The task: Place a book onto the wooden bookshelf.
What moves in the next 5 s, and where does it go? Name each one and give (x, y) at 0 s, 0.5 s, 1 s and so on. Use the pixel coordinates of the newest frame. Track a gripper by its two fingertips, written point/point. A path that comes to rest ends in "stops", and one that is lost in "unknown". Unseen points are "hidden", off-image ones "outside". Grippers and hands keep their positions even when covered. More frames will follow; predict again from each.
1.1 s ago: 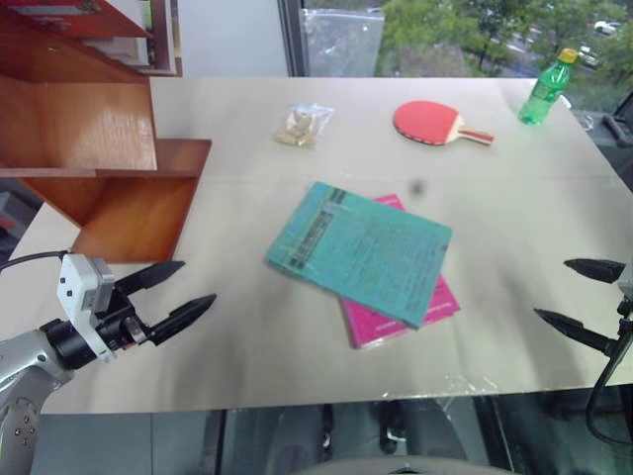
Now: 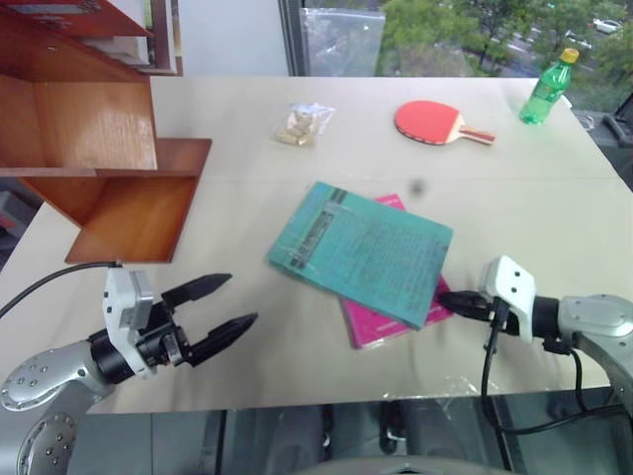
teal book: (361, 251) (349, 249) (347, 248) (350, 248) (338, 245) (314, 240) (305, 178) (224, 75) (107, 137) (93, 180) (88, 181)
left gripper: (232, 275)/(258, 315) (242, 285)/(269, 316) (283, 291)/(299, 296) (320, 270)/(325, 260) (311, 254)/(316, 244) (288, 246)/(294, 238) (263, 192)/(273, 206) (161, 86)/(166, 107) outside (35, 181)/(31, 201) (36, 185)/(45, 212)
right gripper: (438, 296)/(438, 301) (444, 295)/(440, 316) (462, 275)/(447, 333) (453, 266)/(436, 329) (450, 236)/(430, 301) (445, 188)/(421, 256) (494, 127)/(466, 189) (482, 116)/(457, 171) (467, 111)/(445, 167) (459, 112)/(437, 172) (454, 126)/(432, 185)

